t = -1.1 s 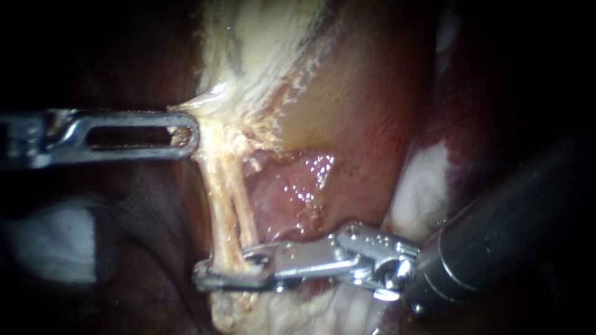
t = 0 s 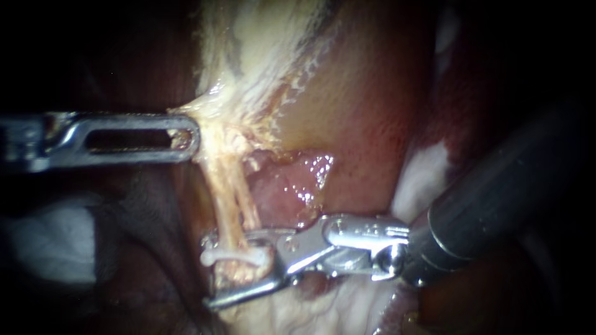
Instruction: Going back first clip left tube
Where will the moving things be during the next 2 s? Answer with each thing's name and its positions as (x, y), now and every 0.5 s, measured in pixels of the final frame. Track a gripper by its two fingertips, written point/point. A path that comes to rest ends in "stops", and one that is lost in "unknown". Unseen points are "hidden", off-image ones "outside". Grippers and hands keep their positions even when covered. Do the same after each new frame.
white surgical clip: (234, 255) (236, 254) (239, 254) (244, 256) (249, 259)
pale gallbladder with tubes: (250, 97) (250, 97) (251, 98) (256, 101) (262, 105)
left gripper: (199, 139)/(195, 131) (199, 139)/(194, 132) (200, 140)/(195, 133) (207, 143)/(202, 135) (213, 145)/(209, 138)
right gripper: (204, 239)/(206, 303) (212, 232)/(219, 299) (231, 221)/(242, 291) (294, 198)/(305, 271) (357, 174)/(369, 250)

